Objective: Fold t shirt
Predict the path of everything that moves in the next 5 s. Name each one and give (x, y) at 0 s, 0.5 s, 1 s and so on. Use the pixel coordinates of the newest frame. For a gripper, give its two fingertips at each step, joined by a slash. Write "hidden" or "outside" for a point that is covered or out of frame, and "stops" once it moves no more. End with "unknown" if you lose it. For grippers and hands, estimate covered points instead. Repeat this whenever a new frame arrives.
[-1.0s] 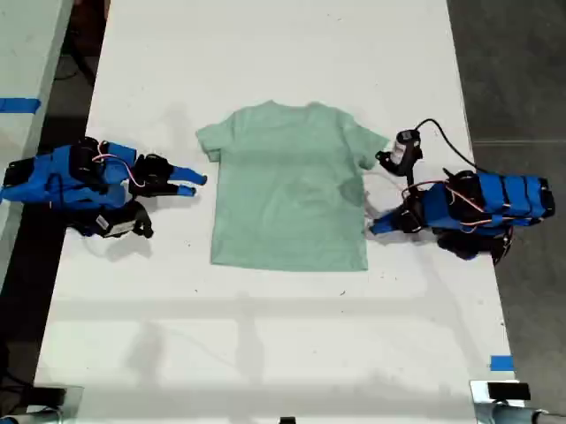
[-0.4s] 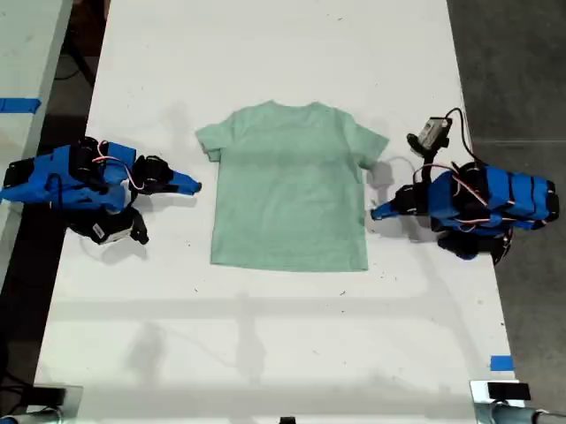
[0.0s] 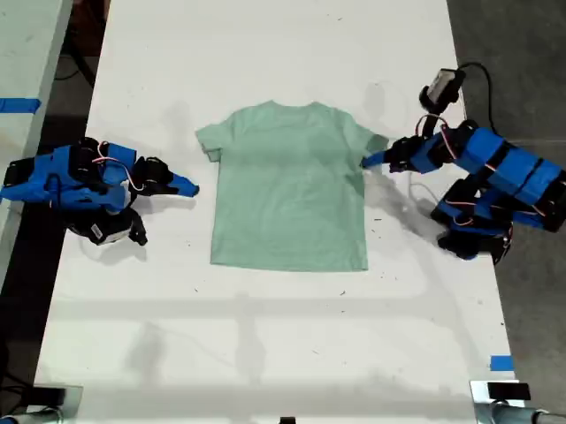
robot's left gripper: (197, 195)/(197, 195) (197, 194)/(197, 194) (197, 194)/(197, 194) (197, 194)/(197, 194) (197, 194)/(197, 194) (197, 194)/(197, 194) (197, 194)/(197, 194) (197, 192)/(197, 191) (195, 170)/(195, 170) stops
robot's right gripper: (391, 169)/(373, 163) (396, 149)/(382, 140) (392, 140)/(391, 139) (343, 121)/(342, 120) (300, 159)/(299, 159) (304, 176)/(286, 177) (345, 150)/(339, 149) (384, 213)/(383, 213) stops

